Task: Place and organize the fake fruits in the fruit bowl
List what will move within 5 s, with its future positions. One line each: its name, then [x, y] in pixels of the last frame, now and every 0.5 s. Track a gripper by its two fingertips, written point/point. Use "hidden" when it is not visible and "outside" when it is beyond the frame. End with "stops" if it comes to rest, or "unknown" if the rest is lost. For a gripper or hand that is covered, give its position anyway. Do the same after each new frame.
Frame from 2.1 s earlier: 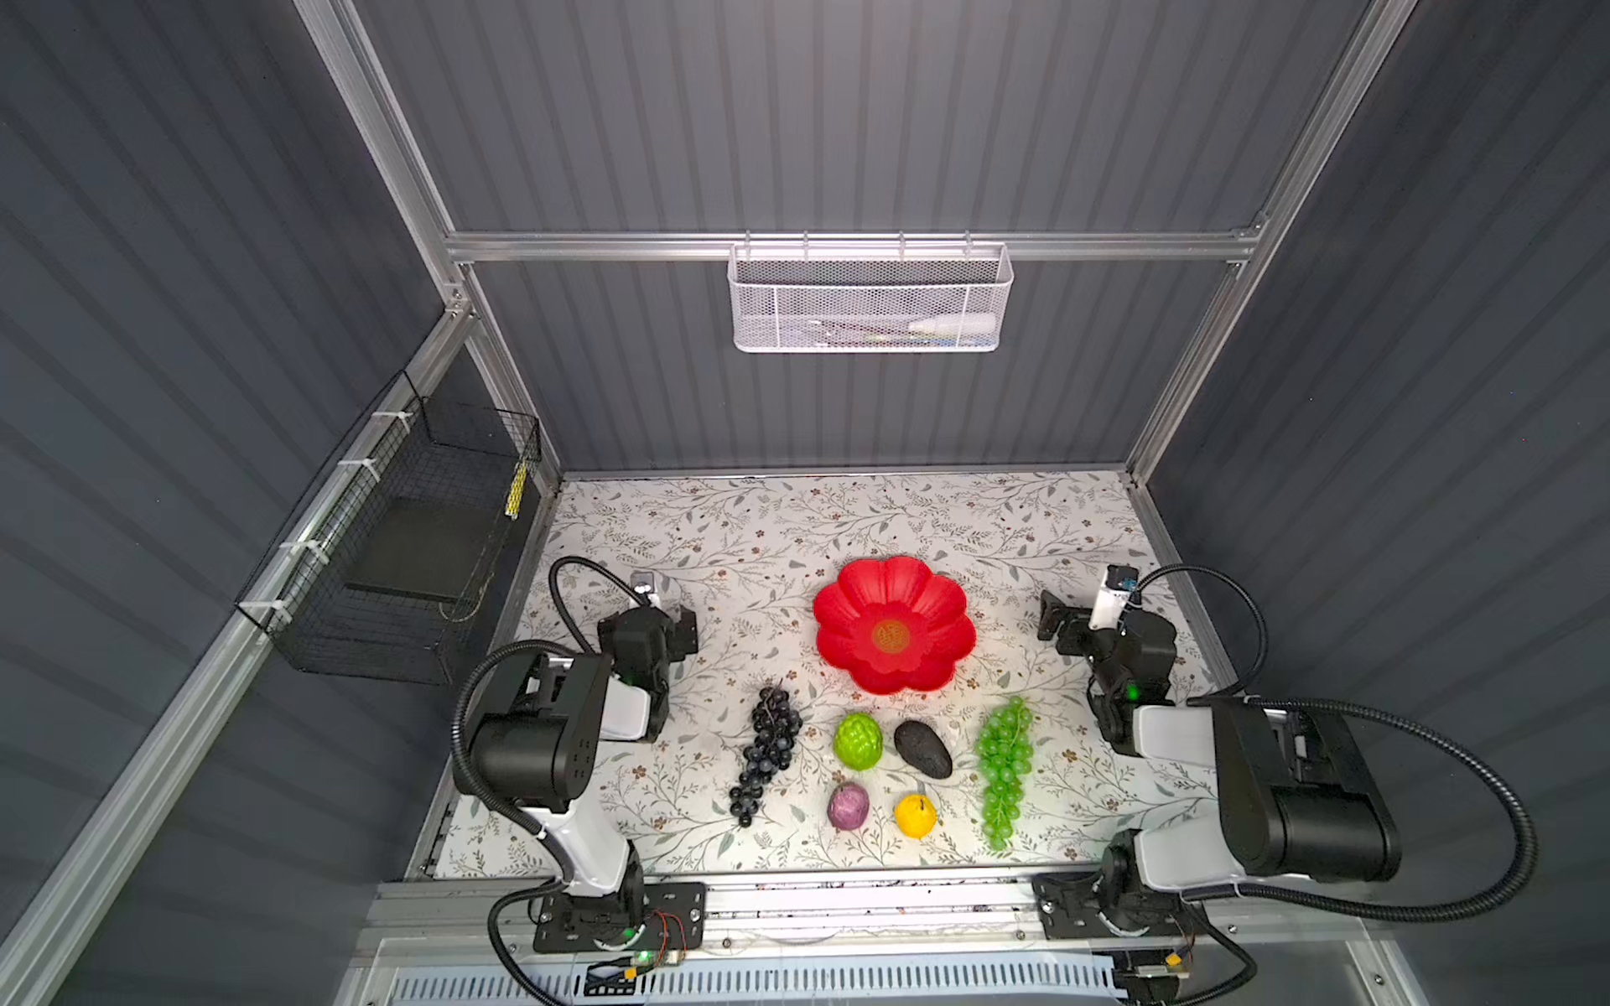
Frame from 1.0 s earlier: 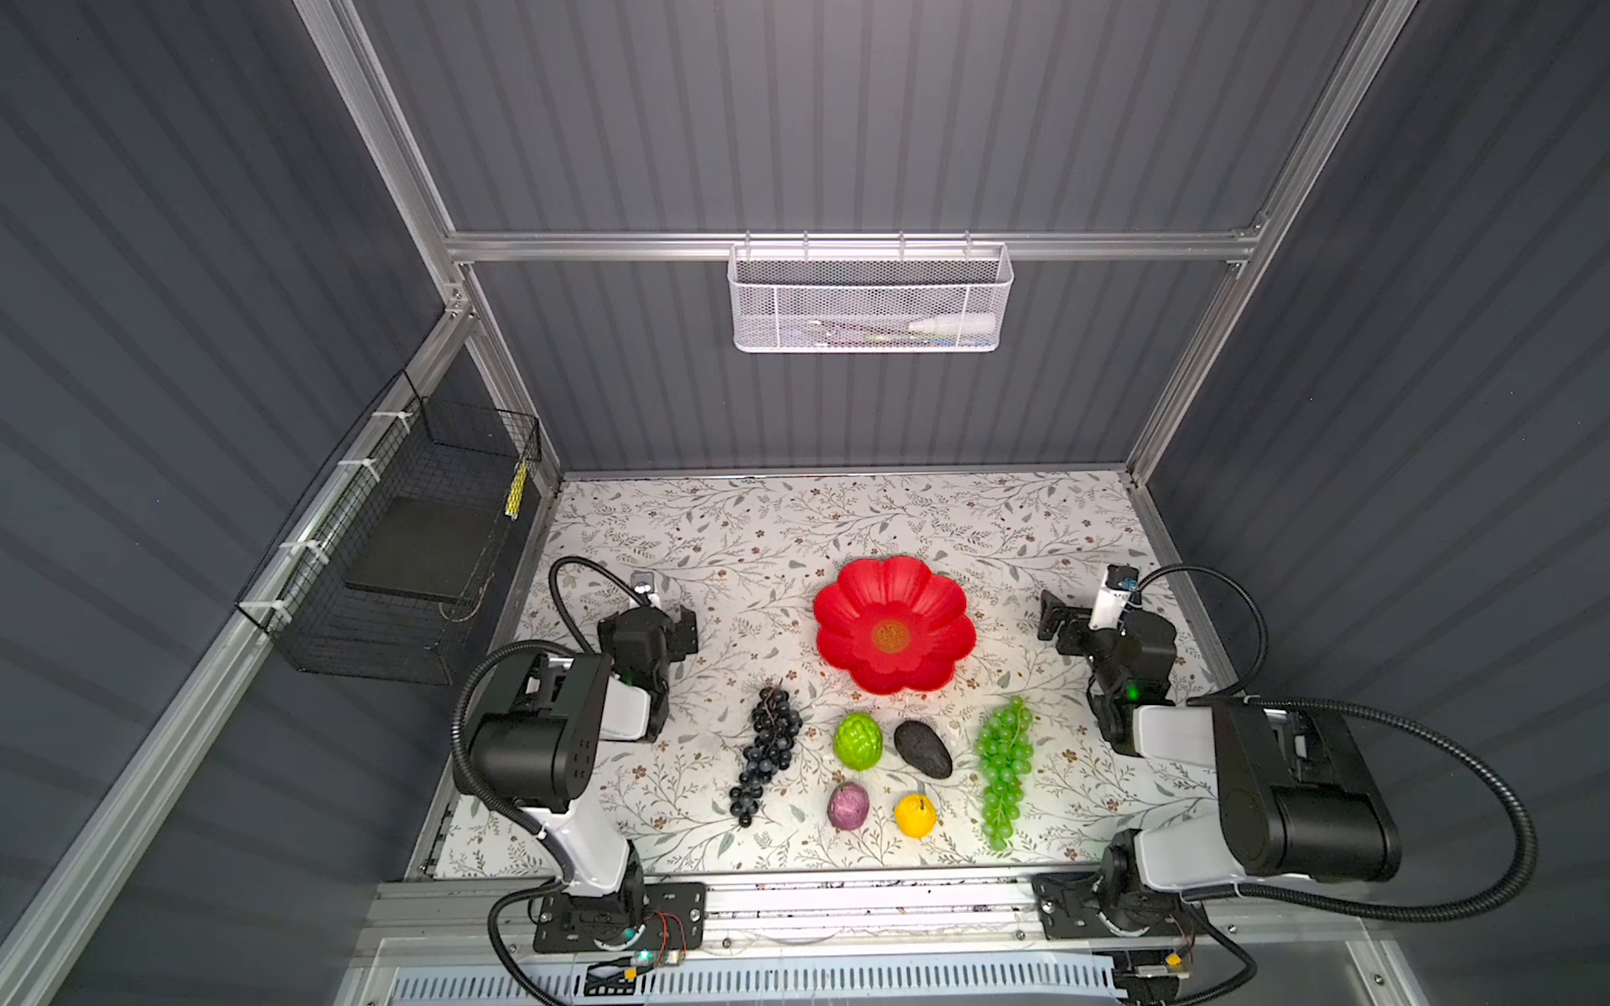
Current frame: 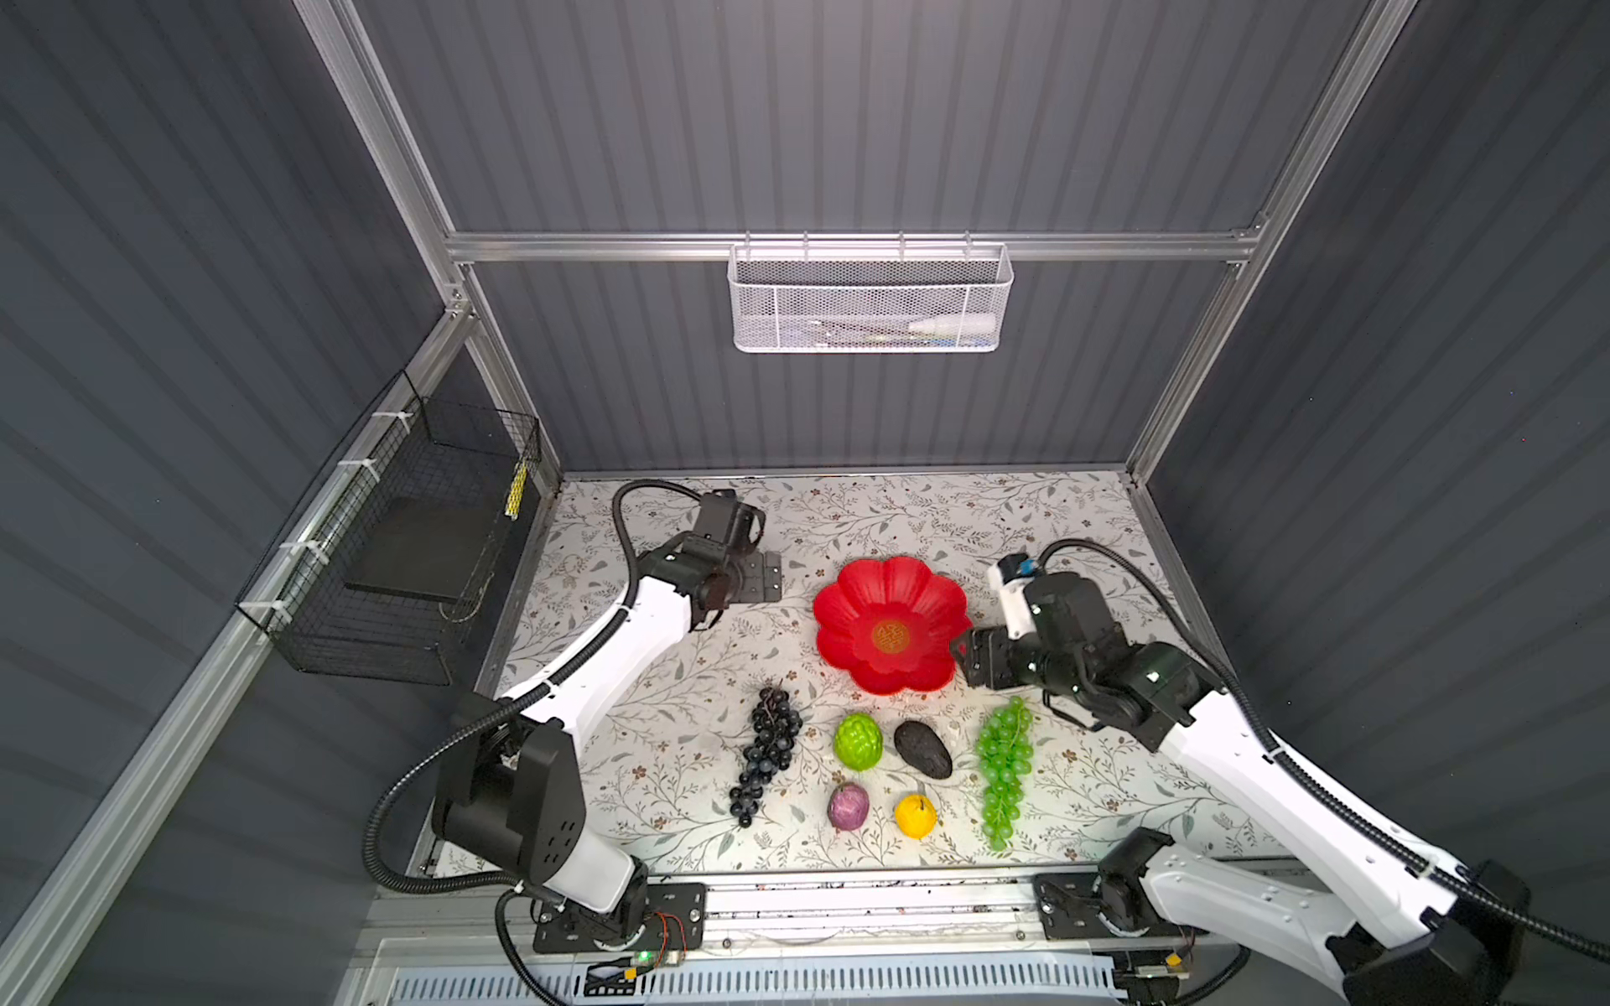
dark avocado: [923, 747] [923, 747] [922, 747] [927, 742] [941, 696] [928, 607] [901, 594] stops
robot's left gripper: [705, 575]/[768, 573] [769, 628]/[831, 632] [764, 625]/[827, 627] [764, 622]/[827, 624] [766, 615]/[829, 613] [763, 627]/[826, 622] [755, 632]/[818, 624] [748, 634]/[812, 625] [750, 642]/[816, 636] [799, 695]/[864, 702] [824, 733]/[884, 750]
robot's right gripper: [952, 643]/[999, 638] [906, 745]/[952, 728] [896, 755]/[938, 738] [903, 755]/[934, 744] [926, 686]/[959, 681] [902, 610]/[932, 601] [879, 601]/[907, 591] [876, 607]/[903, 598] [868, 606]/[907, 593] [889, 568]/[935, 554] [916, 606]/[964, 597]

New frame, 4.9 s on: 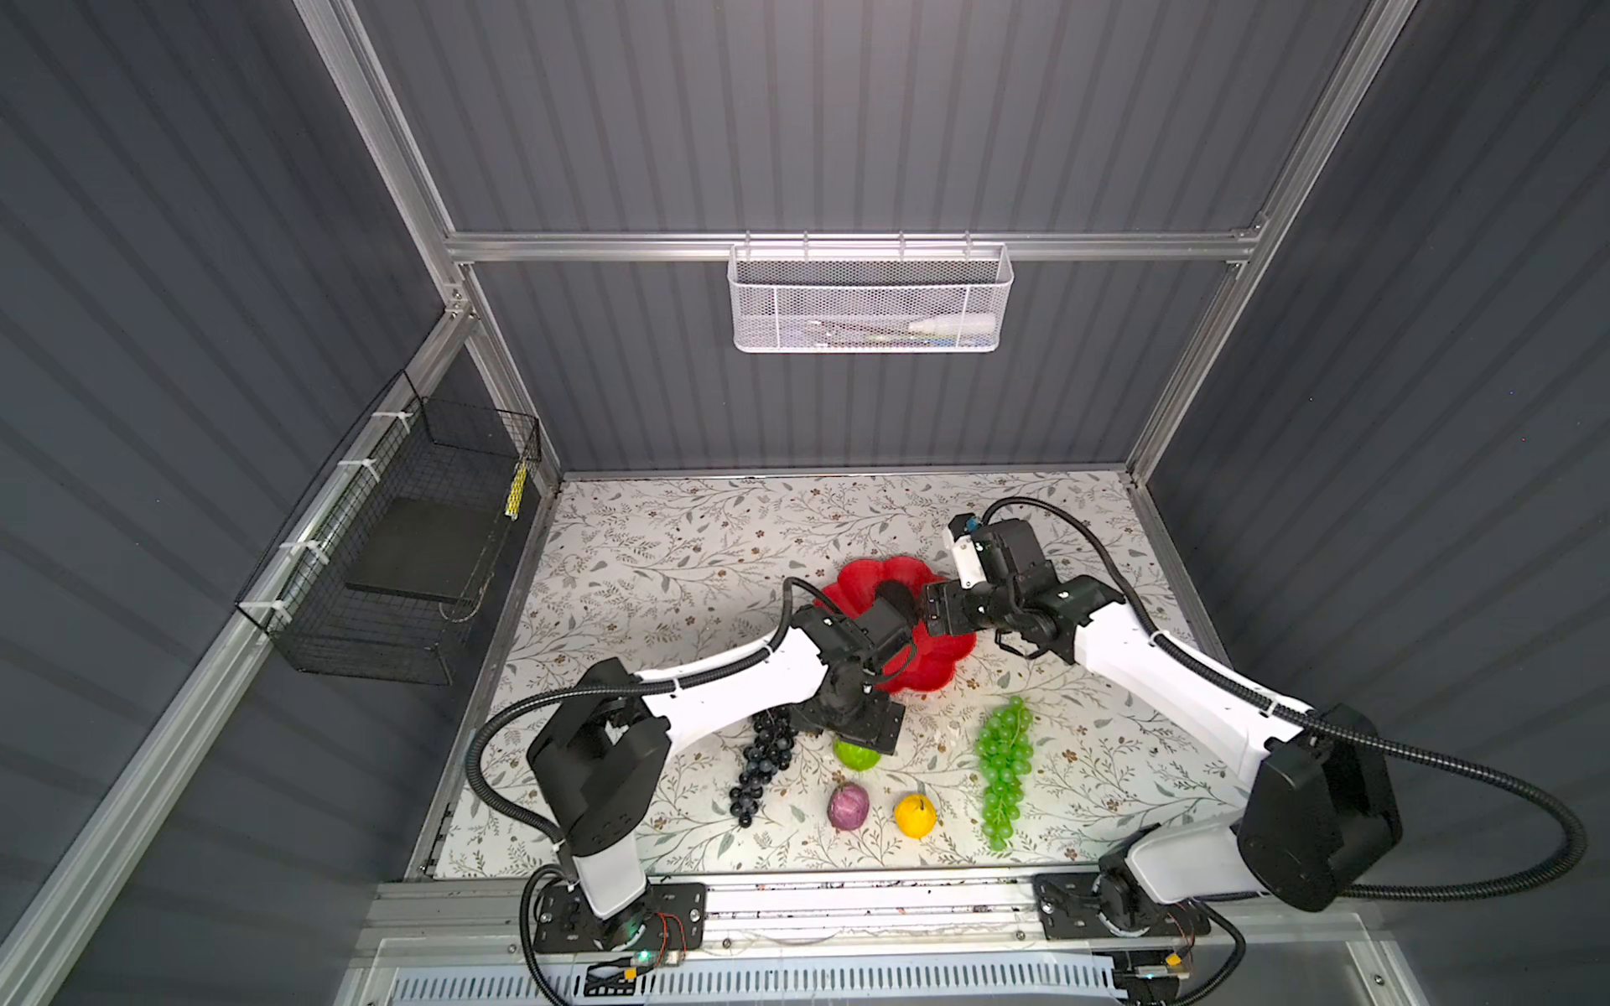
bumpy round green fruit: [858, 739] [858, 739] [855, 744] [867, 632] [860, 606] stops
robot's left gripper: [824, 729]/[886, 745] [831, 738]/[882, 753] [838, 744]/[875, 754] [849, 629]/[886, 630] [846, 605]/[879, 607] [850, 605]/[882, 607] [842, 605]/[890, 606] [817, 600]/[872, 601] [767, 646]/[824, 643] [759, 658]/[816, 653] [757, 658]/[814, 653]
robot's right gripper: [915, 605]/[964, 596] [923, 608]/[973, 601] [928, 607]/[978, 601] [932, 600]/[982, 594] [932, 596]/[982, 588] [932, 598]/[983, 587] [931, 607]/[981, 596] [922, 628]/[969, 616] [899, 791]/[946, 765] [893, 823]/[931, 800] [894, 823]/[921, 806]

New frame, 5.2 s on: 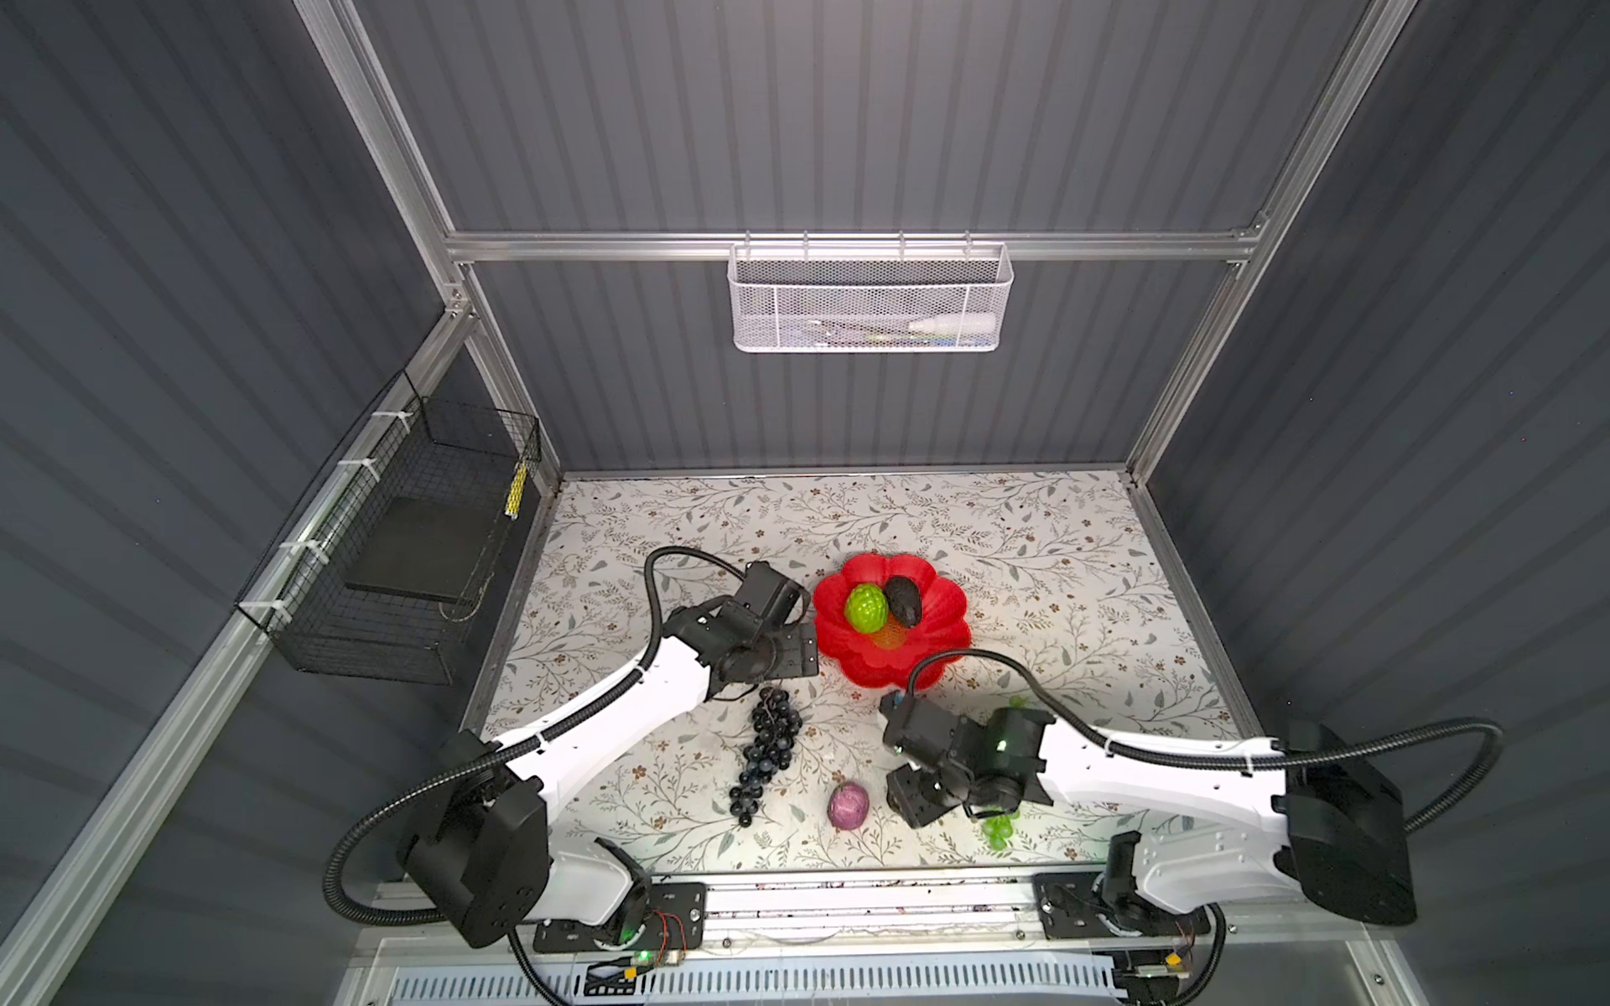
robot's left gripper: [755, 657]/[812, 652] [741, 664]/[799, 659] [732, 672]/[790, 666] [736, 669]/[795, 663] [744, 670]/[806, 666] [792, 737]/[854, 748] [821, 810]/[876, 831] [823, 808]/[867, 824] [830, 803]/[861, 814] [835, 691]/[865, 696] [846, 645]/[873, 648]
robot's right gripper: [892, 803]/[919, 788] [893, 652]/[922, 646] [875, 653]/[901, 646] [879, 652]/[905, 645] [872, 653]/[913, 642] [879, 623]/[925, 610] [897, 644]/[945, 633] [899, 643]/[946, 633] [897, 645]/[944, 635] [916, 636]/[965, 628] [954, 654]/[1004, 649]

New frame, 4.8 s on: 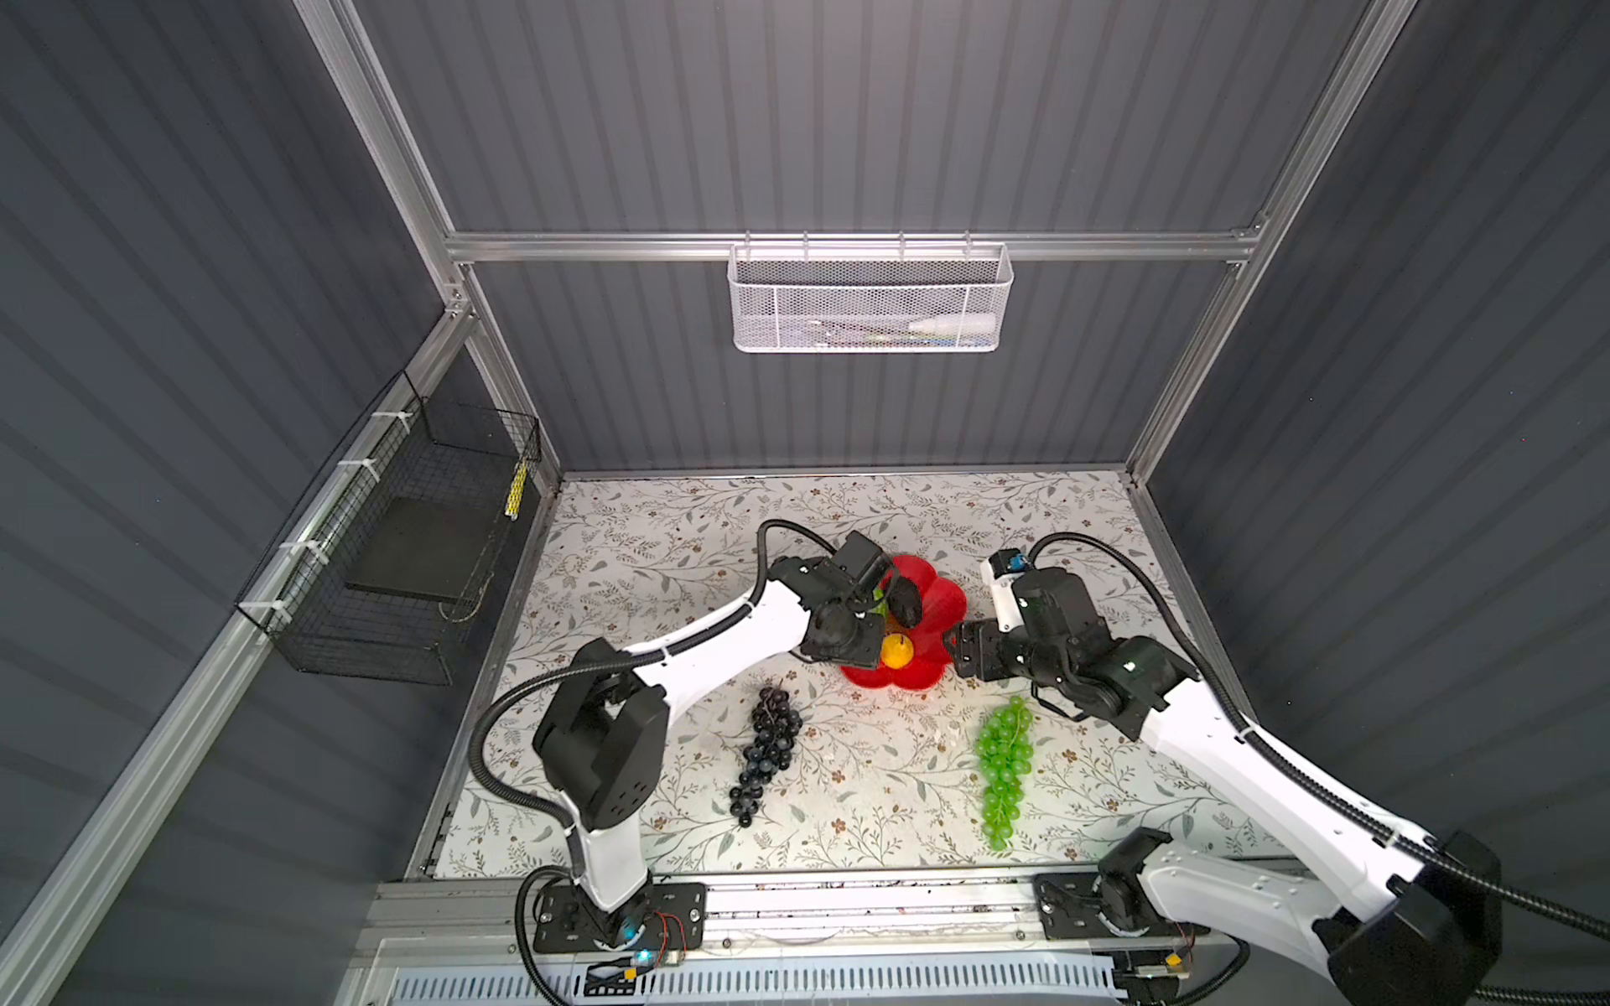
green grape bunch: [1004, 767] [1004, 767] [1004, 767] [1004, 767] [1004, 767] [1004, 767] [1004, 767] [996, 719] [989, 671] [960, 640] [912, 634]
robot's left gripper: [845, 652]/[873, 655] [851, 649]/[880, 653] [849, 646]/[891, 651] [824, 626]/[872, 630] [786, 661]/[837, 664] [782, 662]/[835, 665] [777, 666]/[832, 670] [777, 666]/[832, 669] [774, 665]/[830, 667] [768, 661]/[824, 662] [762, 658]/[820, 658]
robot's right gripper: [944, 638]/[994, 632] [960, 665]/[1009, 662] [961, 667]/[1011, 664] [975, 671]/[1021, 671] [1012, 701]/[1037, 710] [1009, 716]/[1029, 724] [1015, 722]/[1020, 723] [1019, 713]/[1021, 714] [1012, 651]/[1014, 652] [961, 603]/[963, 603] [913, 602]/[915, 602]

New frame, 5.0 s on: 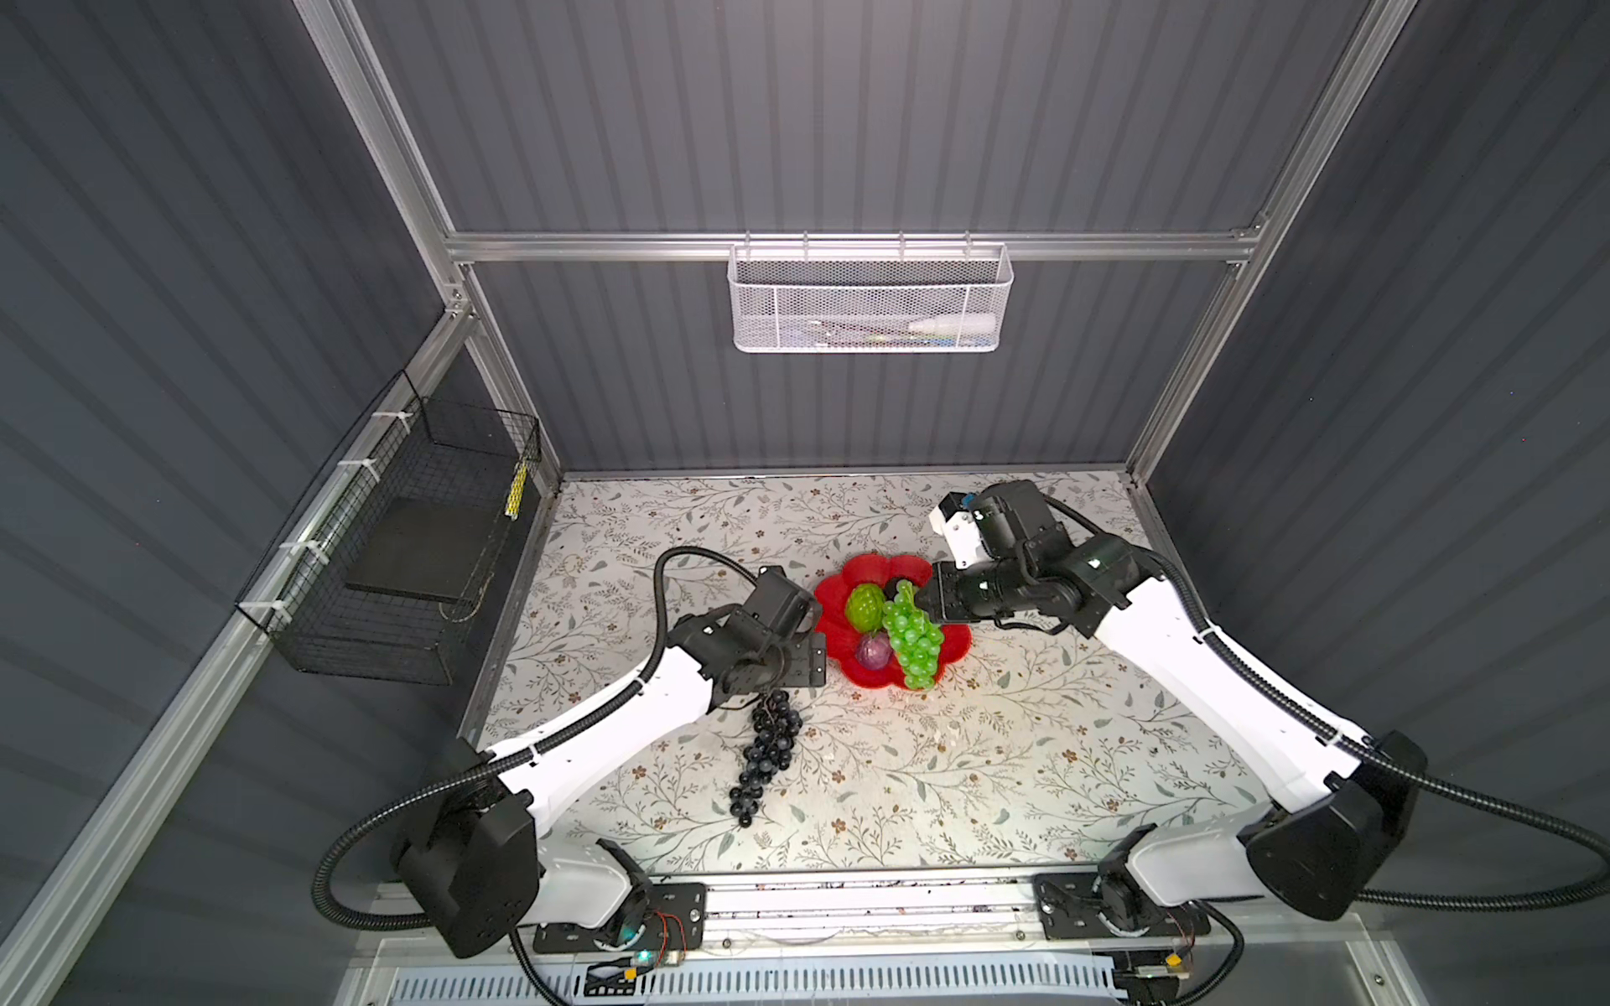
robot's left gripper: [763, 659]/[820, 659] [760, 656]/[817, 656] [759, 658]/[817, 657] [759, 662]/[817, 662] [760, 661]/[817, 660] [760, 662]/[817, 662] [761, 664]/[818, 664] [763, 664]/[821, 664] [764, 665]/[821, 665] [766, 667]/[824, 667] [747, 685]/[796, 685]
robot's right gripper: [915, 601]/[917, 601] [897, 600]/[898, 600] [912, 623]/[913, 623] [935, 616]/[937, 616] [946, 610]/[947, 611] [955, 608]/[956, 608] [966, 606]/[968, 606] [959, 596]/[961, 596] [929, 591]/[930, 591] [918, 585]/[936, 586] [911, 578]/[945, 574]

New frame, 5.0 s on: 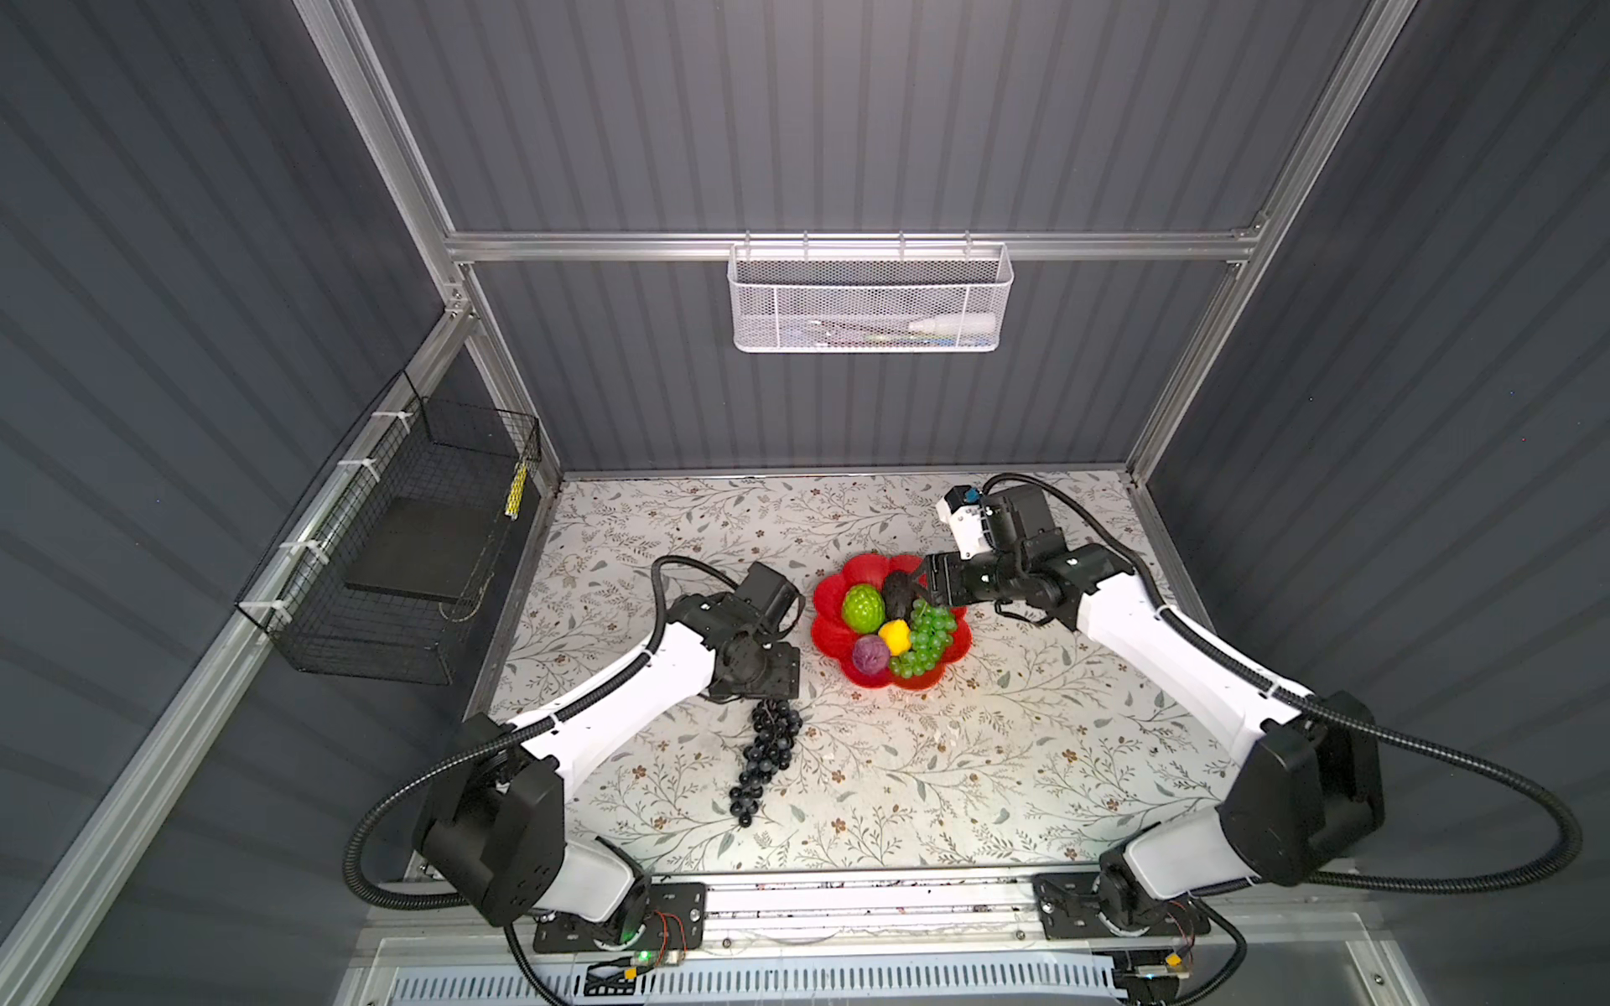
black grape bunch: [767, 752] [767, 752] [767, 752] [767, 752] [769, 750] [799, 718] [844, 671] [898, 620] [912, 620] [900, 634] [885, 649]
robot's left gripper: [746, 686]/[793, 686] [758, 709]/[790, 707] [769, 712]/[783, 711] [773, 711]/[774, 711] [778, 717]/[779, 717] [806, 683]/[807, 683] [852, 616]/[853, 616] [904, 583]/[905, 583] [925, 586]/[925, 586] [920, 601]/[921, 601] [877, 609]/[878, 609]
robot's right gripper: [909, 581]/[943, 577] [899, 618]/[934, 614] [893, 617]/[927, 613] [893, 617]/[926, 614] [891, 618]/[923, 614] [892, 613]/[925, 609] [913, 591]/[946, 588] [950, 596]/[982, 598] [957, 601]/[990, 603] [959, 603]/[992, 605] [934, 603]/[965, 604]

